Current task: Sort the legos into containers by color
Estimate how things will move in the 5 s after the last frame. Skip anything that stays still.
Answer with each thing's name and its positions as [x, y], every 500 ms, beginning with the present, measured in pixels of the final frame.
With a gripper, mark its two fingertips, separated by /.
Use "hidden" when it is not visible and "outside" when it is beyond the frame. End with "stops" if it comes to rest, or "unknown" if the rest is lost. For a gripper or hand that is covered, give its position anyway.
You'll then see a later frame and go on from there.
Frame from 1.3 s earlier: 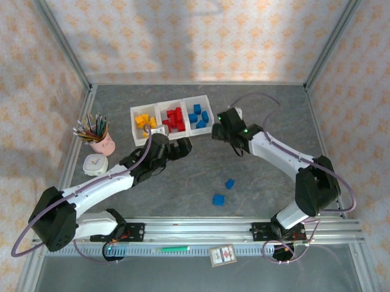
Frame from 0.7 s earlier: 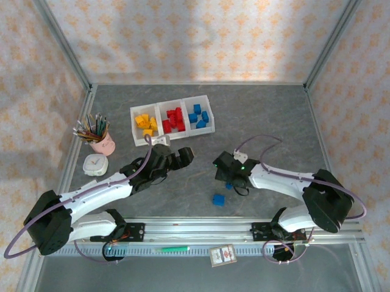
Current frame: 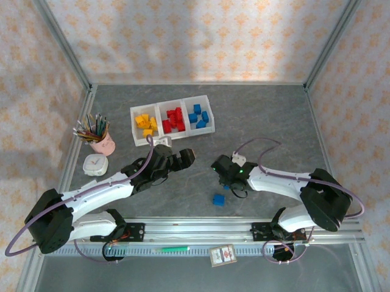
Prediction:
small blue lego brick: [227, 185] [217, 166] hidden hidden hidden [199, 114] [199, 114] [199, 114] hidden hidden hidden
square blue lego brick: [219, 200] [219, 200] [219, 200] [219, 200] [219, 200] [219, 200] [217, 201] [211, 174] hidden [194, 123] [194, 124]
robot's left gripper: [174, 159]/[191, 153] [168, 152]/[186, 146] [159, 137]/[177, 130] [159, 137]/[177, 130] [163, 150]/[182, 145] [165, 166]/[183, 160] [164, 166]/[182, 160] [161, 163]/[179, 157] [147, 146]/[166, 137] [145, 143]/[163, 133] [112, 134]/[132, 122]
robot's right gripper: [226, 177]/[231, 179] [212, 149]/[217, 150] [199, 108]/[205, 109] [196, 111]/[209, 110] [203, 155]/[222, 155] [210, 191]/[229, 193] [213, 193]/[223, 194] [208, 172]/[216, 173] [196, 122]/[205, 122] [192, 107]/[204, 107] [229, 105]/[252, 110]

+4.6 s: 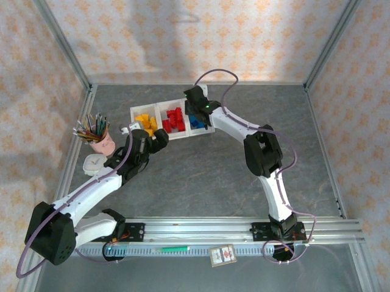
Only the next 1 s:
robot's left gripper: [144, 142]/[162, 133] [99, 136]/[119, 123] [104, 145]/[124, 138]
robot's right gripper: [191, 106]/[206, 106] [259, 108]/[280, 118] [277, 136]/[296, 146]

